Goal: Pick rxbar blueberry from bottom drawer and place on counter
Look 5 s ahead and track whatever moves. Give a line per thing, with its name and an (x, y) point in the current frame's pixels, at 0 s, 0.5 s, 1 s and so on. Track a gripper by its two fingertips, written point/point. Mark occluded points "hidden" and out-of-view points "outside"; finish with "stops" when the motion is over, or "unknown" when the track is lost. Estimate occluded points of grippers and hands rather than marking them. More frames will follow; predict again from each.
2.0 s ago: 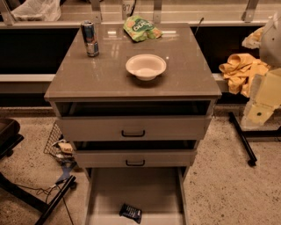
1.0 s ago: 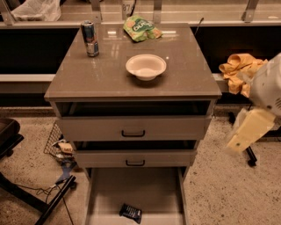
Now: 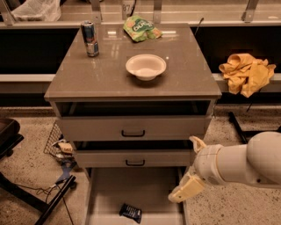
robot gripper with yellow fingers: (190, 138)/(170, 199) (184, 137)/(161, 192) (176, 139)/(153, 192) (166, 143)/(144, 194) (156, 147)/(136, 196) (146, 166)/(131, 211) (143, 172)/(129, 216) (140, 174)/(126, 218) (138, 179)/(126, 220) (136, 183)/(125, 223) (133, 188)/(126, 223)

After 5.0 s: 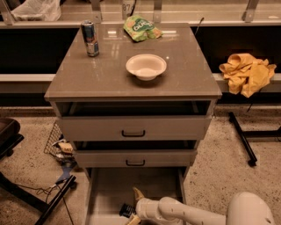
dark blue rxbar blueberry bar: (131, 213) (131, 213) (131, 213) (130, 214) (130, 216) (130, 216) (132, 215) (141, 210) (154, 201) (170, 199) (173, 195)
robot gripper with yellow fingers: (133, 188)/(126, 223) (133, 191)/(126, 223) (130, 195)/(125, 223) (125, 203)/(123, 223) (124, 208)/(122, 222) (124, 208)/(122, 222) (125, 206)/(123, 221) (133, 200)/(131, 215) (146, 192)/(144, 206) (162, 189)/(159, 203) (164, 184)/(161, 199)

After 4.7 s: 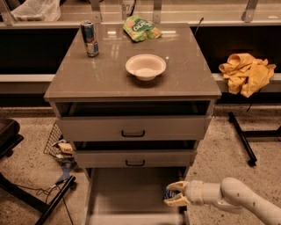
dark blue rxbar blueberry bar: (176, 199) (171, 194) (167, 189) (165, 171) (162, 153) (165, 142) (169, 127) (171, 103) (164, 88) (155, 80) (139, 73)
robot gripper with yellow fingers: (167, 188)/(165, 202) (162, 183)/(160, 197) (158, 178)/(155, 193) (155, 159)/(151, 174) (152, 140)/(147, 156) (155, 127)/(148, 142) (159, 112)/(151, 127) (161, 88)/(153, 103) (153, 73)/(146, 88) (144, 64)/(137, 79) (129, 56)/(121, 71)

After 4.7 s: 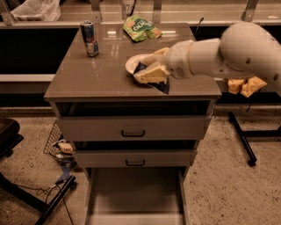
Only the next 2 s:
dark blue rxbar blueberry bar: (152, 78) (133, 70) (113, 63) (101, 57) (102, 54)
robot gripper with yellow fingers: (141, 61)/(134, 76) (122, 54)/(114, 68) (104, 47)/(95, 59) (91, 41)/(82, 52) (93, 38)/(83, 49)

